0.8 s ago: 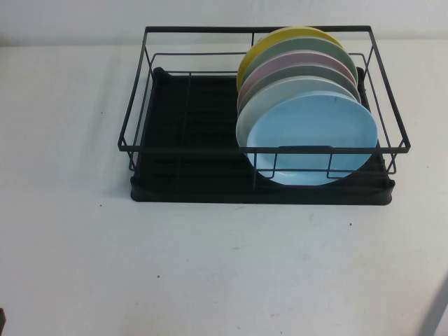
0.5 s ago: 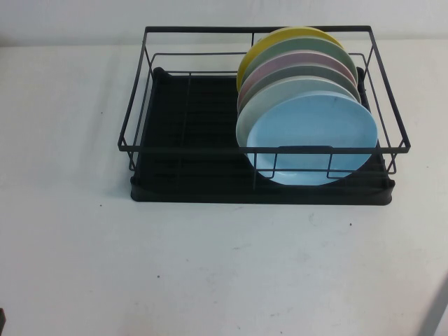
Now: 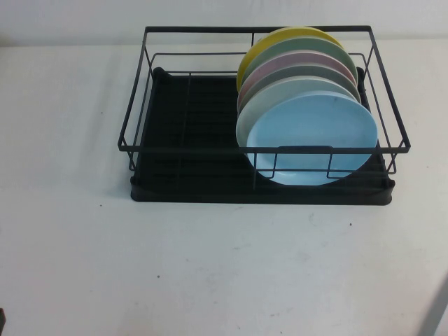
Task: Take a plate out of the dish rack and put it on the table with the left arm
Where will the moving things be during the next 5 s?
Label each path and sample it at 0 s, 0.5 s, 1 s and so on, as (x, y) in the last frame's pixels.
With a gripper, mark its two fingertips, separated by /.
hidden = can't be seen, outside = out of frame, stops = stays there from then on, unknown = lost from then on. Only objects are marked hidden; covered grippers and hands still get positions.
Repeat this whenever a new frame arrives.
light blue plate: (312, 138) (312, 138) (312, 138) (312, 138) (312, 138) (312, 138) (312, 138) (312, 138) (322, 107) (334, 67) (317, 97)
robot's left gripper: outside outside (8, 301)/(8, 301) (9, 298)/(9, 298) (45, 215)/(45, 215) (132, 103)/(132, 103) (210, 84)/(210, 86) (289, 94)/(299, 119) (295, 97)/(306, 120) (305, 72)/(307, 77) (241, 70)/(246, 74)

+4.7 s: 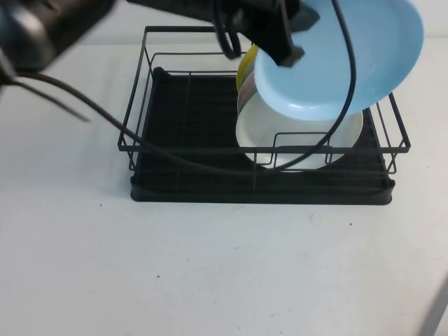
light blue plate: (339, 52) (302, 128) (266, 203) (230, 279) stops
robot's left gripper: (307, 13)/(310, 19) (244, 147)/(248, 150) (206, 265)/(210, 266) (171, 244)/(195, 250) (151, 225)/(152, 225) (96, 214)/(97, 214) (50, 242)/(51, 242) outside (0, 320)/(0, 320) stops

